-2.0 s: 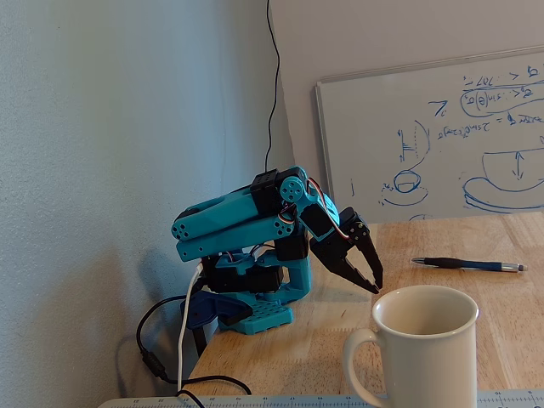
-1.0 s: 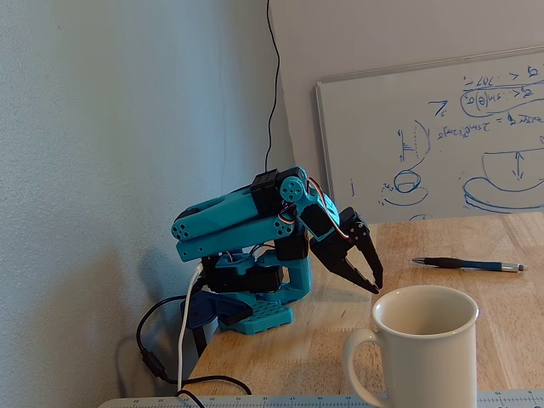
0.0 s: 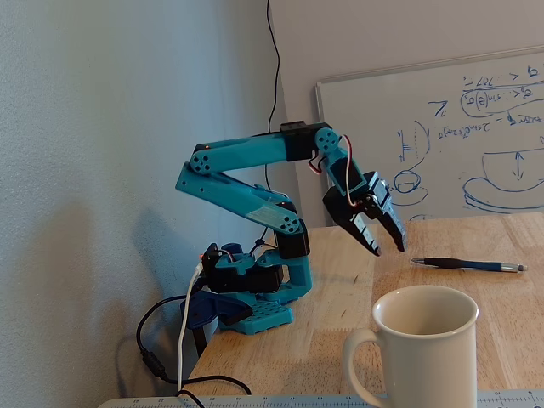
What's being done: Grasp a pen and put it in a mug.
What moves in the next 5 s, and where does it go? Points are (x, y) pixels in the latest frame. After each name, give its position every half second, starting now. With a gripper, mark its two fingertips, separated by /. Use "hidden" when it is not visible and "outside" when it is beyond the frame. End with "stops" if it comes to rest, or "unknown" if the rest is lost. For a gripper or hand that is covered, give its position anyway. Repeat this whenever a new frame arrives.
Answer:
gripper: (384, 256)/(404, 252) (429, 232)/(444, 240) (463, 234)/(468, 249) (469, 250)/(472, 266) (462, 254)/(465, 267) (461, 253)/(463, 260) (460, 254)/(460, 256) (474, 243)/(474, 244) (475, 239)/(476, 240) (497, 241)/(498, 254) (493, 252)/(493, 265)

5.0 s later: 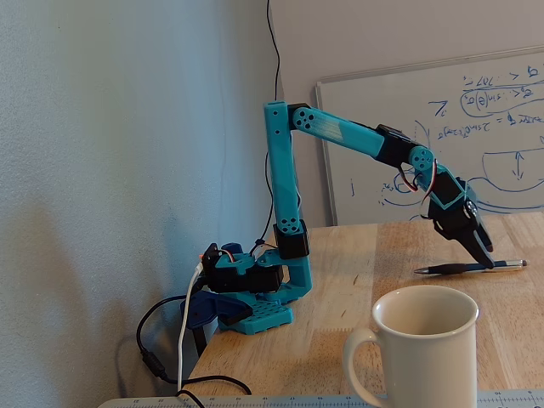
blue and black pen: (470, 268) (470, 268) (469, 264) (496, 221) (511, 159) (493, 128) (470, 115) (445, 136) (421, 156) (424, 199) (412, 178)
gripper: (493, 252)/(493, 265) (479, 263)/(480, 275) (479, 263)/(479, 266) (505, 218)/(506, 222) (513, 151)/(513, 157) (494, 123)/(496, 128) (478, 101)/(476, 101) (450, 87)/(445, 87) (430, 146)/(424, 146) (433, 192)/(427, 193) (422, 170)/(416, 171)

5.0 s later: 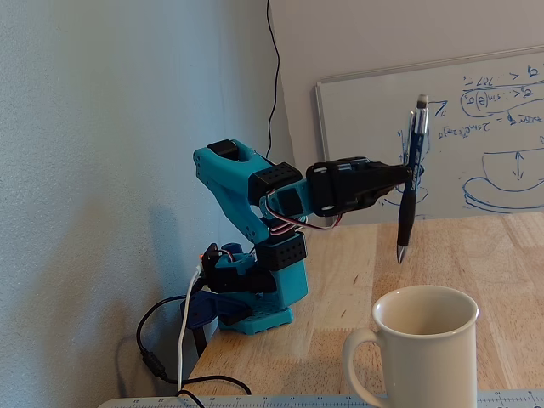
blue and black pen: (412, 178) (417, 180) (446, 201) (451, 213) (446, 264) (444, 330) stops
gripper: (422, 170)/(416, 171) (424, 175)/(417, 176) (459, 193)/(453, 194) (462, 197)/(456, 198) (455, 248)/(448, 249) (457, 248)/(443, 252) (492, 185)/(486, 187) (495, 195)/(496, 192) (446, 229)/(449, 226) (410, 266)/(412, 264) (385, 280)/(386, 279)

